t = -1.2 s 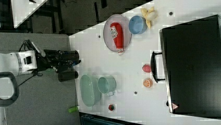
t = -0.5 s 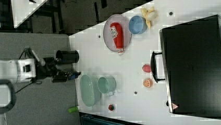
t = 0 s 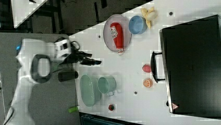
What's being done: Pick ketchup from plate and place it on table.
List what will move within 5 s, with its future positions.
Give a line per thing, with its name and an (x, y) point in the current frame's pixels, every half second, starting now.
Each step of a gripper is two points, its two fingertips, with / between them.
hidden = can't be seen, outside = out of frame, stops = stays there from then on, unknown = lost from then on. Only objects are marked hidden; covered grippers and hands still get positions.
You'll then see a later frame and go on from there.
red ketchup bottle: (117, 37) (117, 37) (117, 37) (117, 36) (118, 35) (118, 33) (112, 33) (94, 35) (98, 46) (116, 62) (125, 70)
black robot gripper: (101, 62)/(92, 55) (110, 54)/(103, 50) (118, 47)/(114, 45) (124, 41)/(119, 39) (125, 38)/(120, 37) (125, 36)/(121, 35) (119, 36)/(114, 36) (102, 40)/(97, 39) (106, 51)/(101, 51) (123, 68)/(117, 66) (128, 72)/(120, 69)

